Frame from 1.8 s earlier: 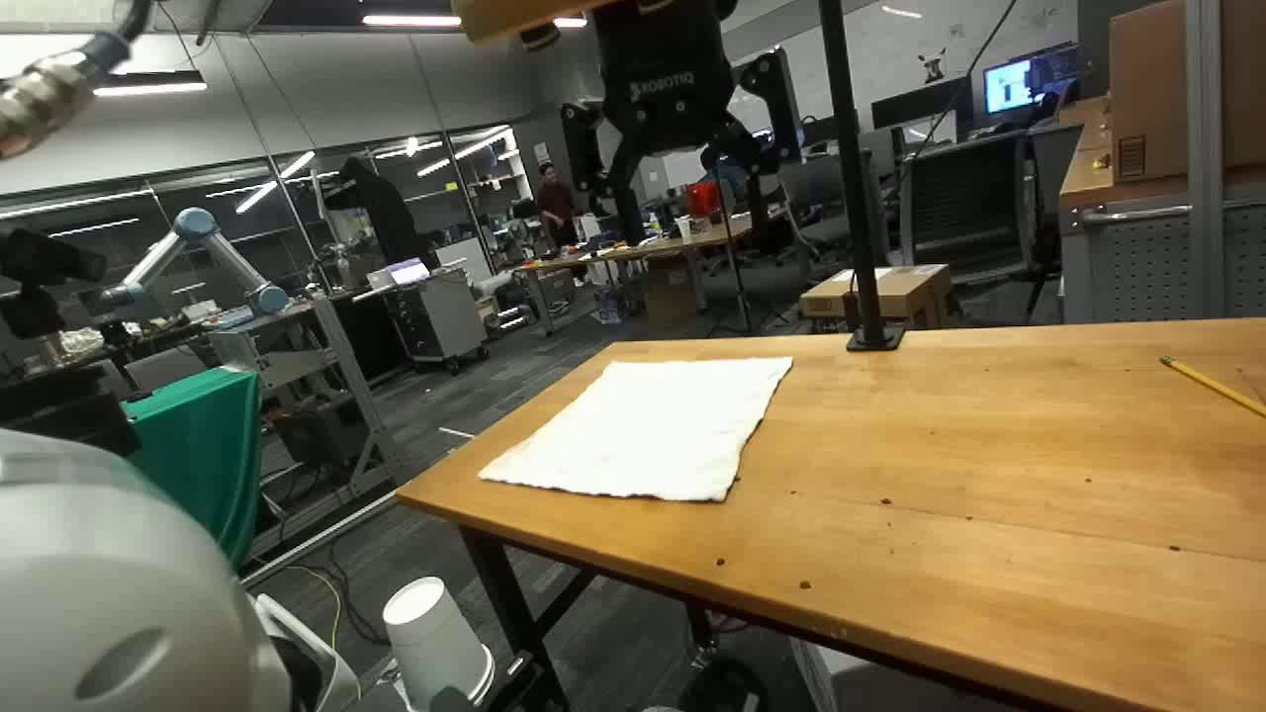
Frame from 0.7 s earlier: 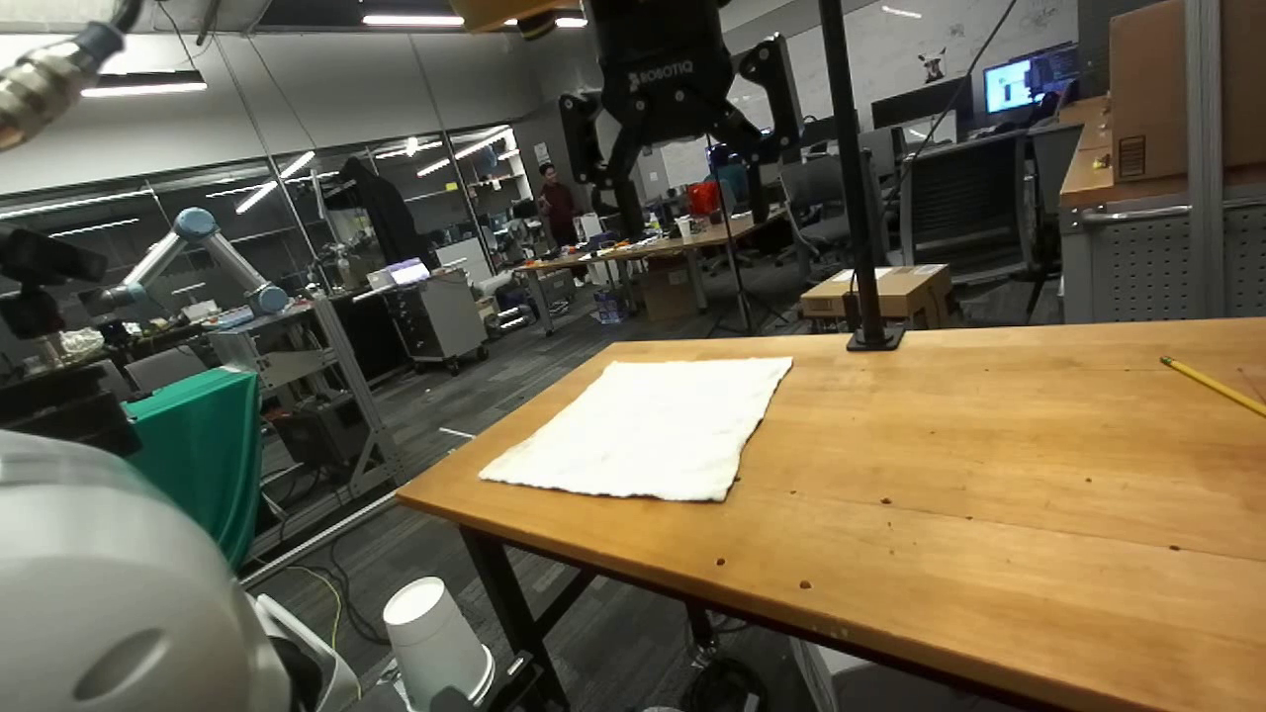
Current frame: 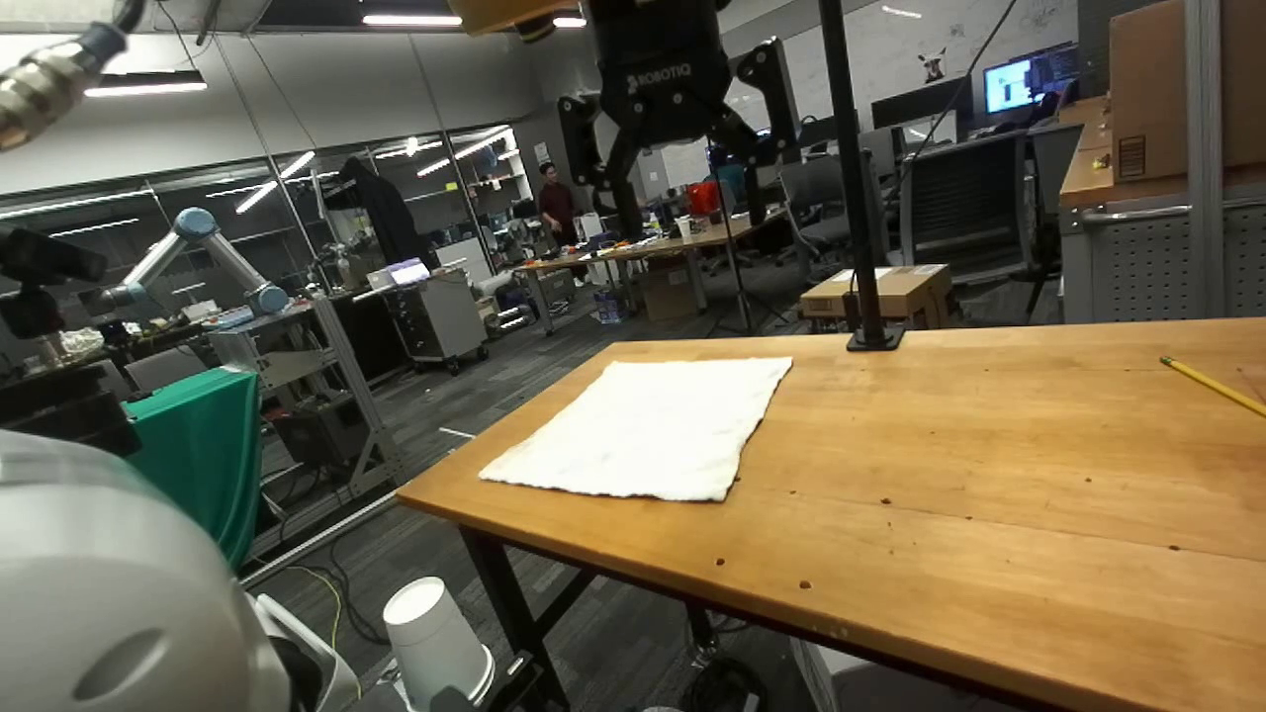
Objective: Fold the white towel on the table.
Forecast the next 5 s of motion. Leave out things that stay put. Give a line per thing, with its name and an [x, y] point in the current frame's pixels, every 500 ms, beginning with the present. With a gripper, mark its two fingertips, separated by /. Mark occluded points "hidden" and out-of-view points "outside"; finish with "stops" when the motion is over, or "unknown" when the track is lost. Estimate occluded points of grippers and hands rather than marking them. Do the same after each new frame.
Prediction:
gripper: [761, 222]/[645, 237] [723, 203]/[622, 225] [721, 203]/[634, 228] [735, 273]/[654, 289] [718, 348]/[641, 359] [712, 420]/[634, 434] [716, 418]/[643, 439] [730, 441]/[658, 459] [750, 445]/[679, 464] [760, 460]/[689, 476] [763, 474]/[692, 489]

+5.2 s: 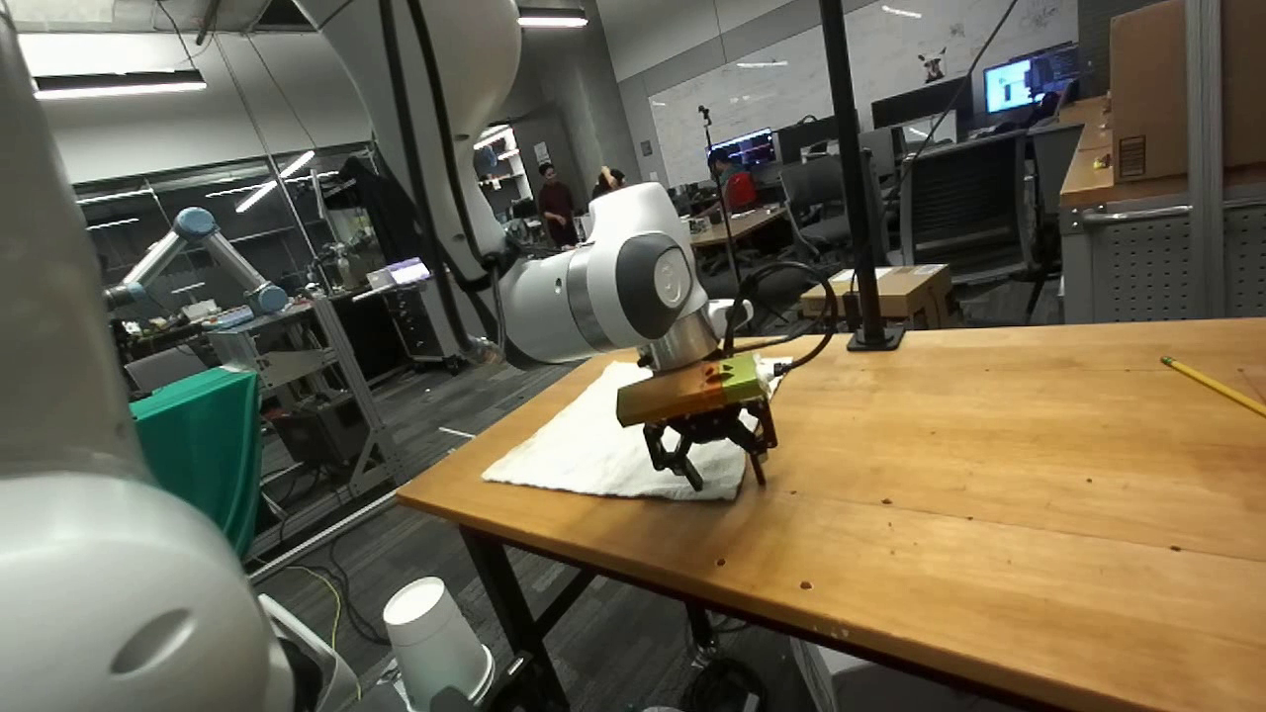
white towel: [651, 427] [653, 427] [653, 426] [643, 417] [645, 409] [660, 373] [657, 361] [647, 374] [635, 378] [621, 377] [618, 376]
gripper: [758, 478]/[699, 490] [750, 481]/[733, 485] [745, 478]/[739, 480] [730, 420]/[725, 423] [687, 361]/[683, 364] [676, 263]/[672, 266] [642, 264]/[638, 267] [617, 293]/[614, 296] [599, 287]/[597, 289] [565, 291]/[562, 293] [568, 290]/[564, 291]

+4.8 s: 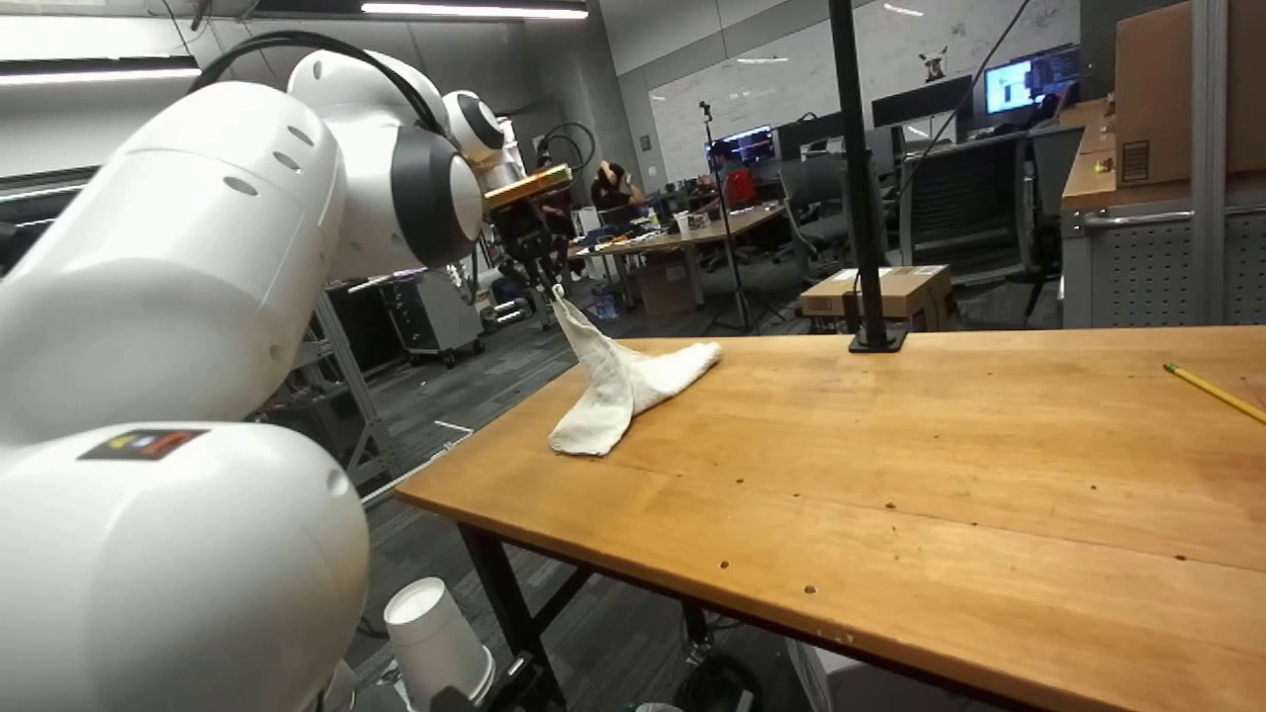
gripper: [561, 297]/[558, 299] [578, 273]/[574, 273] [591, 278]/[587, 278] [598, 309]/[589, 311] [625, 296]/[590, 304] [665, 264]/[618, 276] [699, 269]/[651, 281] [711, 288]/[663, 300] [719, 306]/[671, 318] [729, 316]/[682, 330] [722, 330]/[675, 342]

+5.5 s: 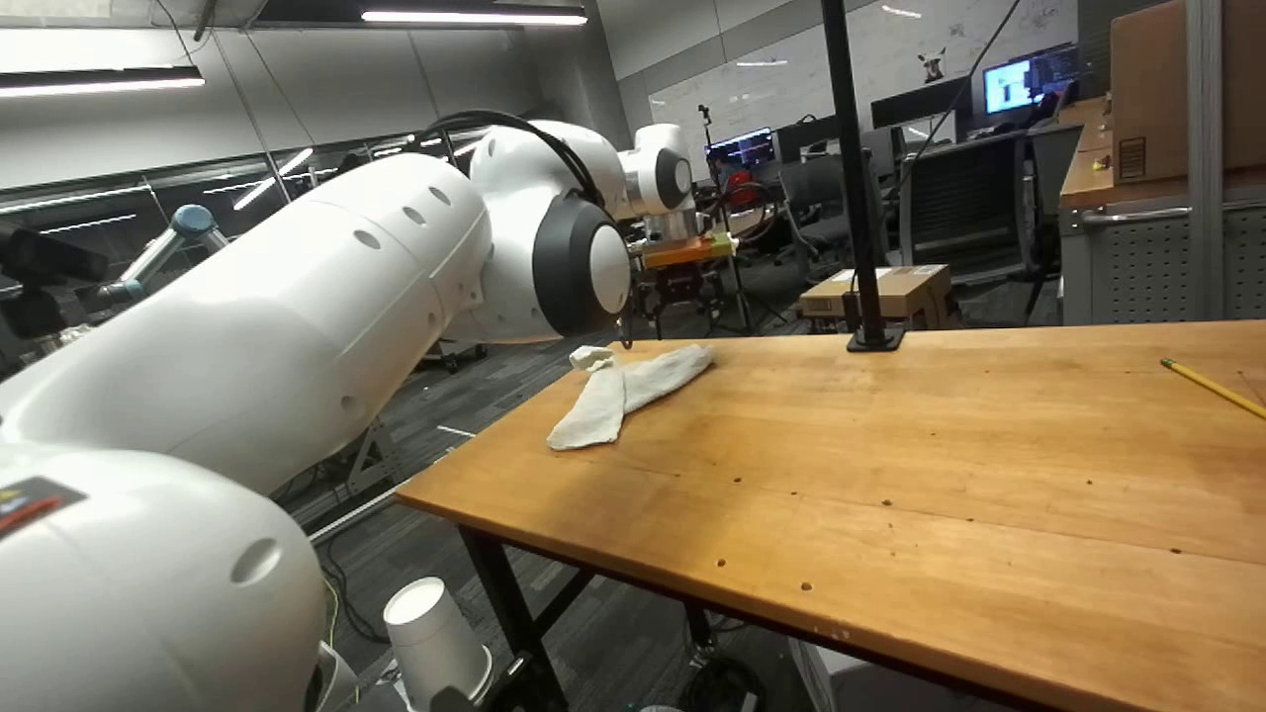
white towel: [623, 390] [623, 390] [623, 390] [623, 390] [623, 391] [623, 392] [633, 384] [646, 372] stops
gripper: [711, 331]/[663, 340] [715, 334]/[668, 343] [716, 347]/[668, 355] [717, 359]/[669, 367] [708, 370]/[678, 375] [697, 371]/[695, 371] [692, 337]/[691, 338] [683, 302]/[681, 303] stops

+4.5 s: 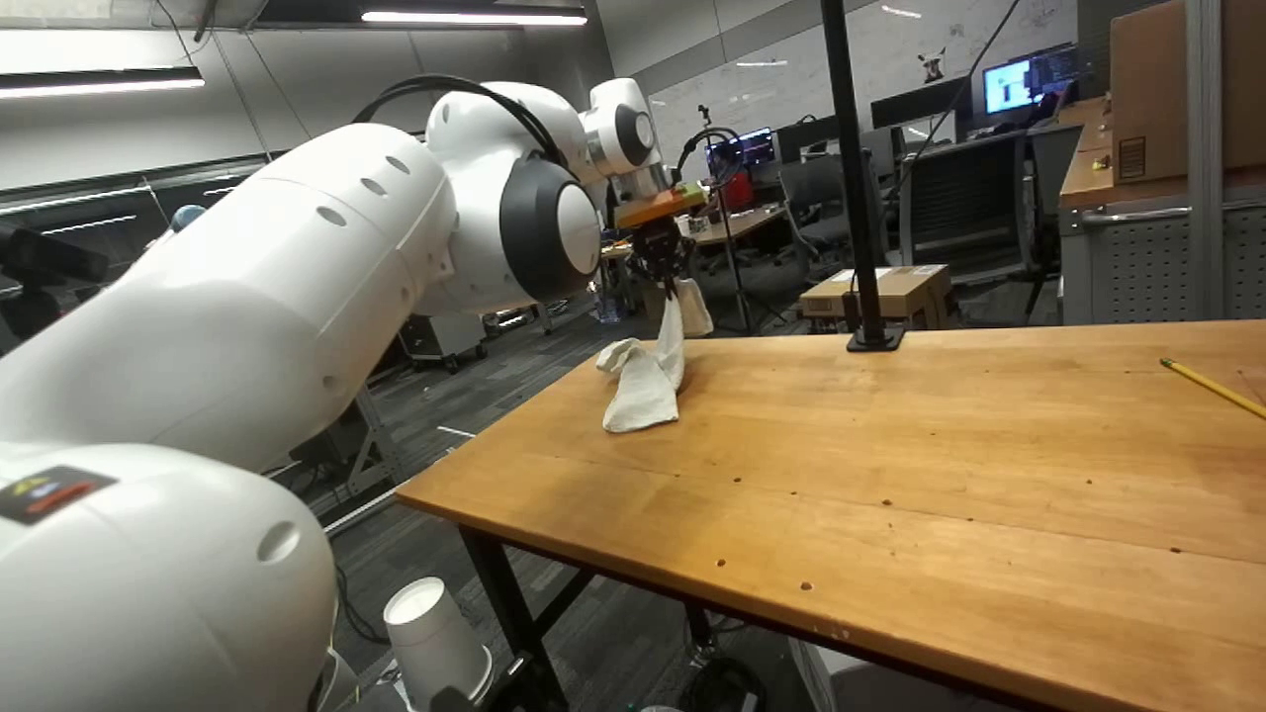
white towel: [653, 366] [653, 370] [654, 374] [655, 378] [654, 380] [652, 383] [643, 387] [628, 391] [613, 399] stops
gripper: [675, 297]/[674, 298] [676, 298]/[675, 298] [676, 309]/[675, 309] [676, 324]/[675, 325] [683, 326]/[682, 326] [668, 336]/[667, 336] [628, 357]/[626, 358] [584, 372]/[583, 373] [559, 383]/[547, 388] [565, 376]/[525, 392] [566, 376]/[523, 394]

